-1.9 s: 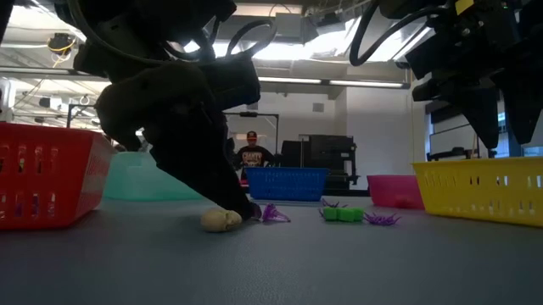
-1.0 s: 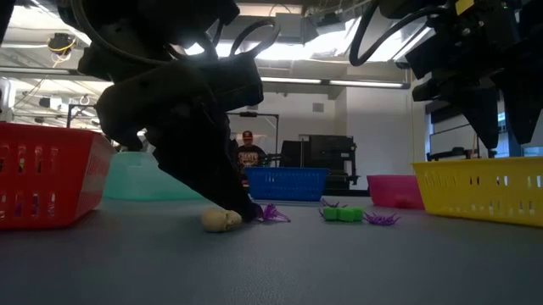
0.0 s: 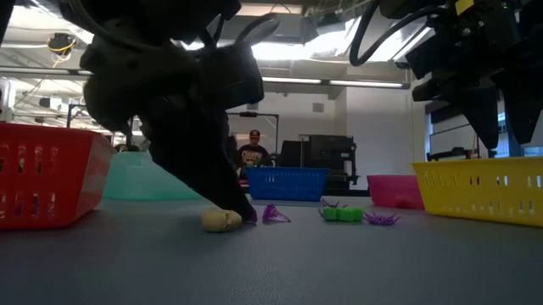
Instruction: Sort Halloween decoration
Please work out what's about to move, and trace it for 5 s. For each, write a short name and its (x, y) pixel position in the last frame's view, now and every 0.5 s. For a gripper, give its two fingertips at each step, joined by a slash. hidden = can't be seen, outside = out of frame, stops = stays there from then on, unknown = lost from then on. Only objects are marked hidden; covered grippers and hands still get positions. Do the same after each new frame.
purple plastic ring: (249, 215) (260, 194) (221, 102) (32, 116) hidden hidden hidden hidden hidden hidden hidden
robot's left gripper: (245, 218)/(244, 217) (267, 194)/(266, 191) (238, 105)/(235, 96) (27, 122)/(13, 113) (61, 140)/(40, 127) (46, 138)/(13, 114) (52, 138)/(23, 114) (71, 141)/(46, 120) (91, 139)/(72, 119) (108, 141)/(92, 124) (113, 139)/(98, 121)
robot's right gripper: (529, 145)/(498, 149) (529, 145)/(498, 149) (530, 145)/(498, 149) (530, 145)/(498, 149) (530, 145)/(498, 149) (509, 110)/(480, 117) (407, 74)/(387, 84) (309, 33)/(294, 47) (239, 74)/(225, 89) (215, 151)/(201, 155) (208, 199)/(194, 195)

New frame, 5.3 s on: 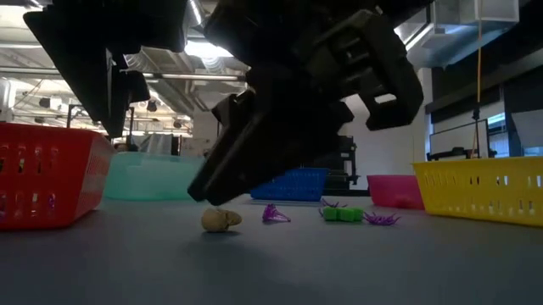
small beige skull: (221, 220) (221, 220) (218, 219) (218, 219) (242, 174) (278, 107) hidden (404, 105) (406, 140) hidden hidden
robot's left gripper: (115, 137)/(100, 118) (117, 136)/(102, 116) (123, 133)/(109, 113) (123, 133)/(109, 113) (123, 133)/(109, 113) (130, 128)/(117, 105) (255, 59)/(257, 28) (300, 34)/(305, 10) (304, 45)/(310, 24) (314, 78)/(319, 62) (315, 110)/(317, 98)
robot's right gripper: (208, 200)/(194, 197) (217, 211)/(203, 206) (215, 237)/(202, 232) (211, 237)/(207, 235) (222, 204)/(217, 204) (334, 48)/(325, 55) (391, 7)/(384, 11) (398, 112)/(395, 111) (405, 149)/(403, 147) (403, 155)/(397, 150) (405, 159)/(397, 152)

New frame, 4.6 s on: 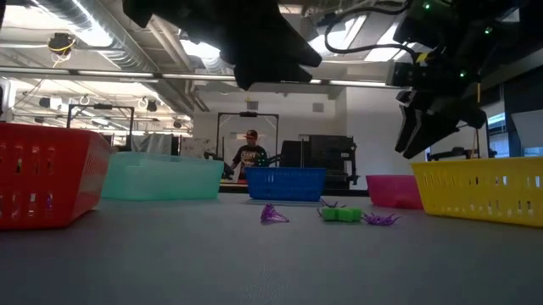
robot's left gripper: (314, 78)/(318, 62) (312, 133)/(312, 123) (284, 190)/(280, 187) (278, 194)/(277, 192) (273, 217)/(274, 220) (271, 224)/(271, 227) (267, 227)/(267, 231) (266, 228)/(265, 232) (268, 228)/(268, 230) (281, 219)/(282, 221) (283, 218)/(283, 219)

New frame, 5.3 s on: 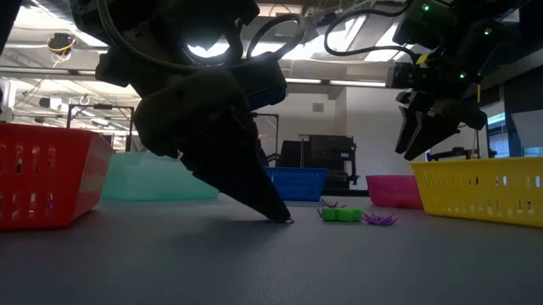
purple plastic ring: (280, 215) (286, 215) (292, 179) (265, 99) (105, 93) hidden hidden hidden hidden hidden hidden
robot's left gripper: (283, 217)/(284, 218) (284, 216)/(285, 216) (289, 199)/(290, 198) (276, 104)/(276, 100) (110, 92)/(106, 84) (20, 121)/(13, 117) (33, 128)/(18, 116) (57, 131)/(40, 115) (85, 125)/(72, 106) (109, 125)/(101, 110) (199, 78)/(195, 56)
robot's right gripper: (405, 159)/(397, 152) (405, 159)/(397, 152) (405, 159)/(397, 152) (405, 159)/(397, 153) (405, 159)/(397, 152) (405, 159)/(397, 152) (405, 159)/(397, 152) (405, 159)/(397, 152) (373, 110)/(367, 109) (360, 69)/(349, 82) (371, 77)/(355, 94)

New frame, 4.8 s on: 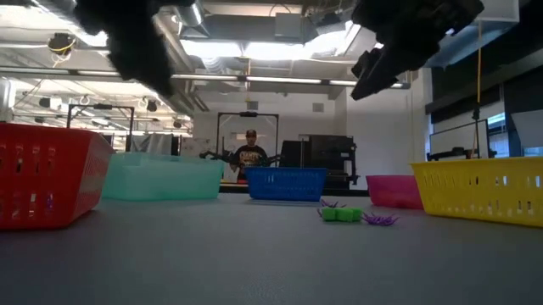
robot's left gripper: (168, 98)/(163, 79) (203, 77)/(199, 57) stops
robot's right gripper: (367, 83)/(352, 96) (385, 57)/(367, 80) (425, 49)/(402, 75) (402, 154)/(393, 163) (375, 193)/(373, 195) (374, 197)/(372, 197) (377, 215)/(376, 213) (392, 215)/(389, 212) (380, 180)/(377, 183) (366, 202)/(364, 200) (370, 207)/(368, 202)

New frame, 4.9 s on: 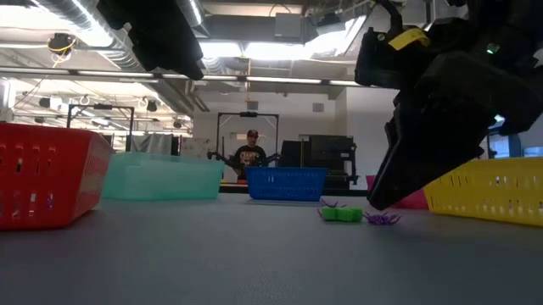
purple toy spider: (383, 219) (386, 220) (389, 221) (389, 221) (389, 221) (385, 221) (379, 220) (359, 175) (338, 130) (318, 97) (300, 110)
robot's right gripper: (372, 208)/(371, 203) (372, 220)/(371, 215) (366, 200)/(364, 198) (381, 193)/(380, 191) (388, 218)/(386, 211) (385, 238)/(385, 233) (390, 241)/(389, 239) (389, 235)/(389, 234) (367, 178)/(365, 180) (320, 95)/(319, 96) (298, 113)/(297, 112)

